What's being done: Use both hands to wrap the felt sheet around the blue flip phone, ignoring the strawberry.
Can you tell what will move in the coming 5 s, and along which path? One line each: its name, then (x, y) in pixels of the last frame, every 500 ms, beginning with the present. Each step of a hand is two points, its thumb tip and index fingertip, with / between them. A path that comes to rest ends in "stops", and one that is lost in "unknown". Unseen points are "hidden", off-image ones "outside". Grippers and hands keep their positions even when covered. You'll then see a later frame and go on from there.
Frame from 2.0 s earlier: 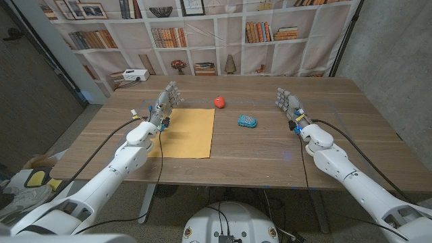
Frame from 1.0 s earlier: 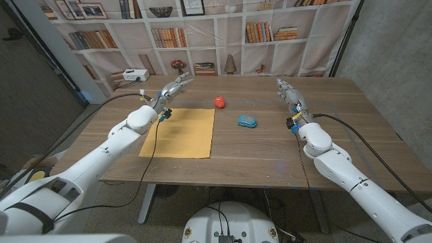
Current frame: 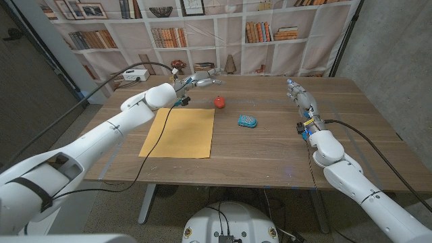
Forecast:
left robot hand: (225, 83)/(225, 72) (235, 91)/(237, 81) (241, 101)/(243, 92) (239, 107)/(245, 100) (239, 112)/(247, 102) (240, 116)/(248, 104) (240, 122)/(251, 112) (240, 125)/(252, 117) (241, 126)/(251, 118) stops
right robot hand: (288, 94)/(289, 80) (292, 96)/(293, 82) (294, 98)/(296, 84) (295, 98)/(297, 84) (295, 99)/(297, 85) stops

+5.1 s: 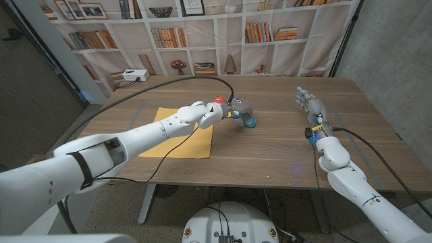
blue flip phone: (247, 121) (241, 114) (233, 109) (215, 110) (198, 112) (185, 116) (177, 119) (172, 122) hidden hidden hidden
left robot hand: (243, 126)/(250, 118) (238, 122)/(244, 110) (230, 117)/(234, 105) (214, 119)/(215, 105) (198, 121)/(197, 107) (186, 124)/(182, 111) (178, 127)/(171, 114) (174, 129)/(165, 118) (174, 130)/(165, 119) stops
right robot hand: (297, 101)/(299, 88) (295, 99)/(296, 86) (289, 98)/(290, 84) (281, 94)/(281, 81) (274, 91)/(274, 78) (270, 90)/(269, 77) (268, 90)/(266, 77) (268, 90)/(266, 77) (269, 92)/(268, 79) stops

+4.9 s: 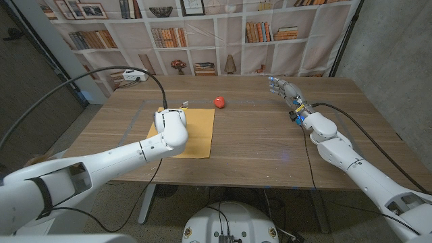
yellow felt sheet: (180, 132) (180, 132) (180, 132) (180, 132) (180, 132) (180, 132) (180, 132) (180, 132) (180, 132) (180, 128) (185, 119)
left robot hand: (175, 131)/(167, 121) (175, 131)/(167, 121) (175, 130)/(166, 119) (174, 130)/(163, 115) (168, 130)/(155, 115) (161, 131)/(146, 115) (153, 136)/(139, 120) (148, 139)/(134, 123) (152, 138)/(139, 124) (157, 135)/(146, 120) (162, 124)/(148, 109)
right robot hand: (271, 90)/(270, 78) (271, 90)/(269, 78) (270, 90)/(269, 78) (270, 92)/(269, 79) (269, 92)/(268, 80) (267, 93)/(265, 80) (264, 92)/(263, 79) (262, 90)/(261, 78) stops

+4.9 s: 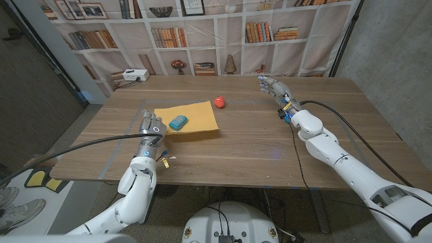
yellow felt sheet: (184, 120) (188, 117) (190, 115) (191, 114) (192, 113) (191, 112) stops
left robot hand: (161, 126)/(147, 111) (165, 117)/(149, 100) (169, 111)/(152, 94) (172, 109)/(153, 92) (173, 108)/(154, 91) (175, 107)/(156, 91) (175, 107)/(157, 92) (176, 106)/(159, 93) (176, 105)/(159, 92) (174, 105)/(157, 93) (173, 105)/(156, 95)
right robot hand: (261, 89)/(260, 77) (260, 88)/(258, 77) (255, 90)/(251, 81) (247, 94)/(242, 87) (241, 101)/(236, 95) (235, 105)/(231, 99) (230, 107)/(225, 101) (224, 109)/(219, 103) (217, 111)/(212, 103) (209, 111)/(204, 105) (205, 108)/(199, 105)

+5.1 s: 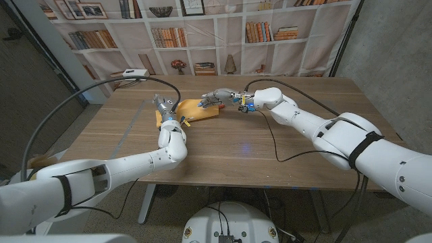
left robot hand: (173, 105)/(156, 95) (171, 107)/(153, 97) (167, 108)/(150, 98) (164, 108)/(148, 96) (161, 109)/(144, 97) (158, 111)/(141, 99) (155, 113)/(138, 100) (153, 117)/(137, 108) (152, 120)/(138, 114) (152, 120)/(139, 114) (155, 112)/(143, 106)
right robot hand: (204, 107)/(198, 105) (197, 103)/(197, 110) (193, 105)/(195, 113) (191, 106)/(193, 113) (190, 107)/(193, 113) (190, 107)/(193, 113) (189, 107)/(192, 113) (189, 107)/(193, 113) (191, 106)/(194, 113) (192, 102)/(193, 109) (195, 94)/(193, 101)

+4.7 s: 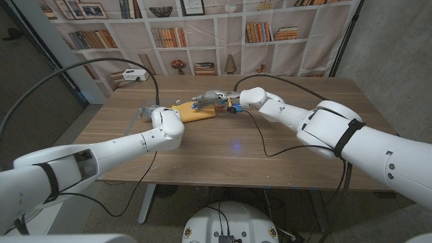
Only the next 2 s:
yellow felt sheet: (184, 113) (185, 115) (186, 118) (186, 122) (186, 127)
left robot hand: (153, 119)/(139, 113) (157, 106)/(145, 102) (162, 93)/(152, 91) (159, 88)/(155, 81) (149, 93)/(155, 76)
right robot hand: (192, 99)/(192, 107) (196, 90)/(193, 98) (200, 82)/(195, 88) (210, 71)/(204, 76) (221, 63)/(215, 66)

